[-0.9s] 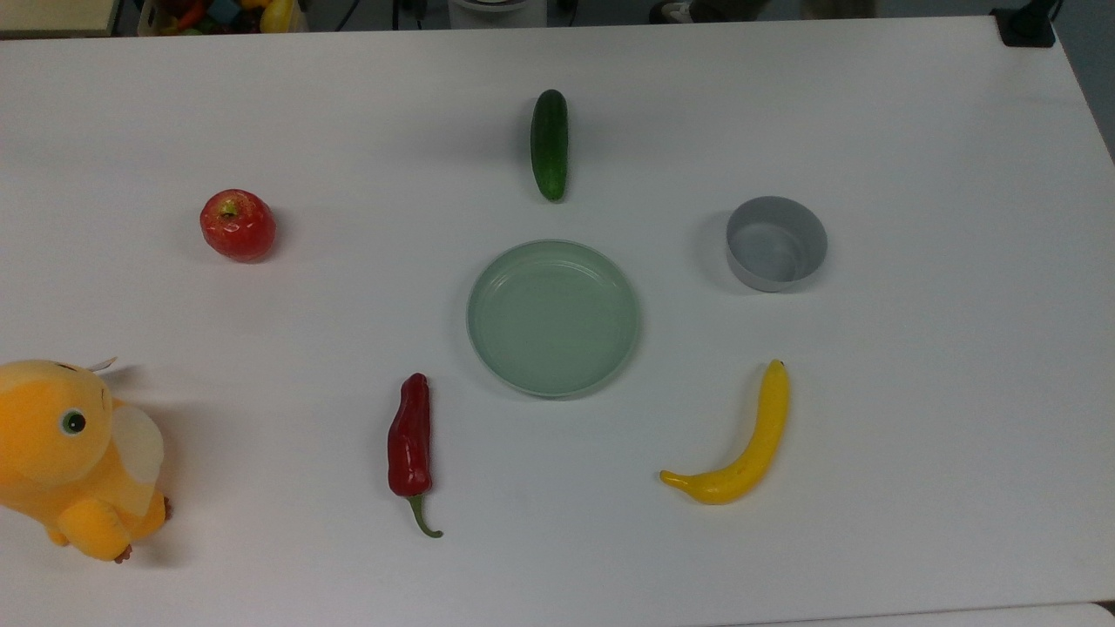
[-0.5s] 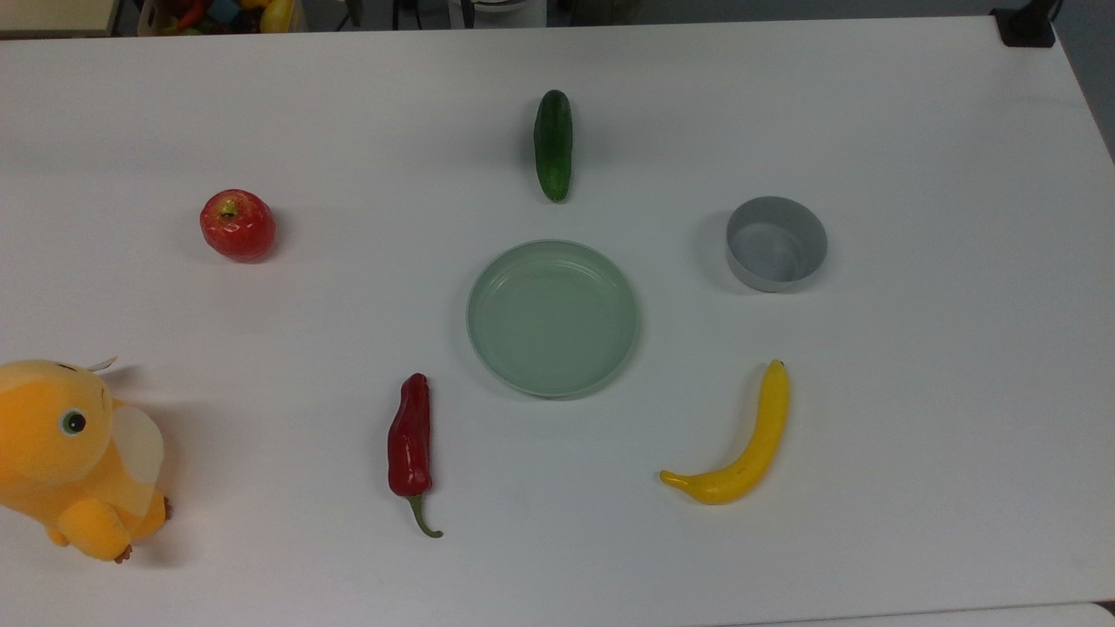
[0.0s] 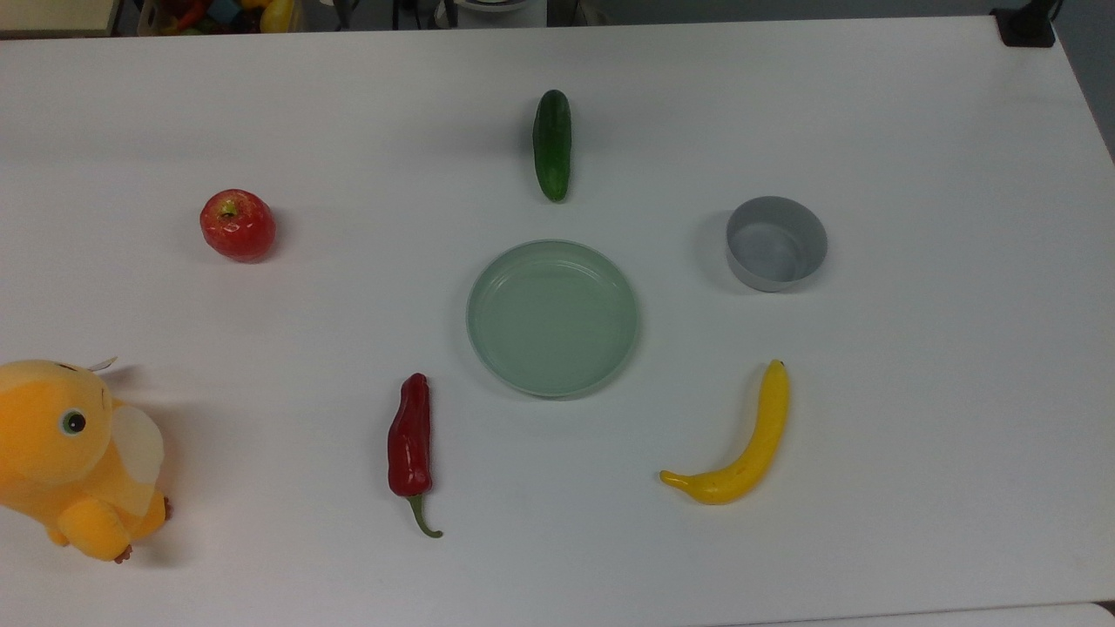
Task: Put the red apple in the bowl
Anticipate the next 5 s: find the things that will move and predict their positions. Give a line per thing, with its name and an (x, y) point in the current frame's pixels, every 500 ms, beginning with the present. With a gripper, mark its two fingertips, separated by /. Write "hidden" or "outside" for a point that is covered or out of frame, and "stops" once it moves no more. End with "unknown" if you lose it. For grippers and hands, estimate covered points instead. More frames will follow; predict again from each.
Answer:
red apple: (237, 226) (237, 226) (237, 226) (238, 226) (239, 226) (239, 226) (236, 227) (236, 229) (329, 238) (534, 229) (711, 203)
gripper: (352, 21)/(448, 21) (252, 56)/(342, 68) (176, 124)/(256, 145) (170, 181)/(247, 200) (177, 185)/(254, 204) (189, 193)/(265, 209) (202, 208)/(276, 221) (202, 213)/(264, 225) (291, 228)/(357, 234) (499, 221)/(567, 224) (692, 189)/(753, 181)

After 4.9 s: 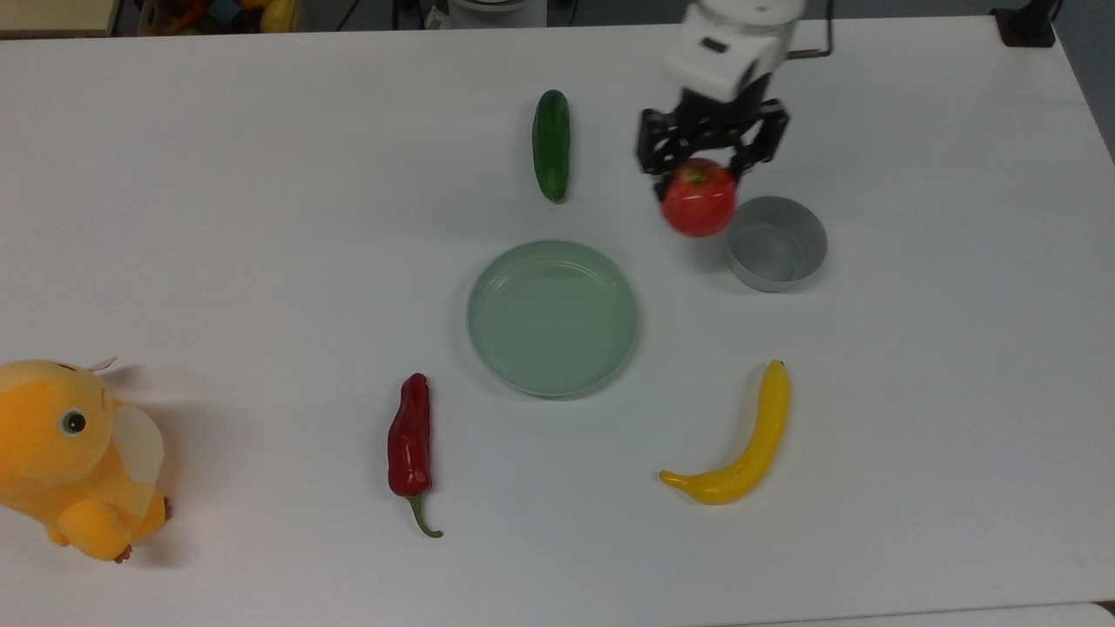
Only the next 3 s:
red apple: (699, 199) (771, 226) (770, 248) stops
gripper: (663, 195)/(725, 190) (739, 220)/(794, 209) (738, 250)/(789, 238) (748, 243)/(812, 230) (695, 157)/(773, 160) (526, 48)/(621, 54) (434, 53)/(527, 62)

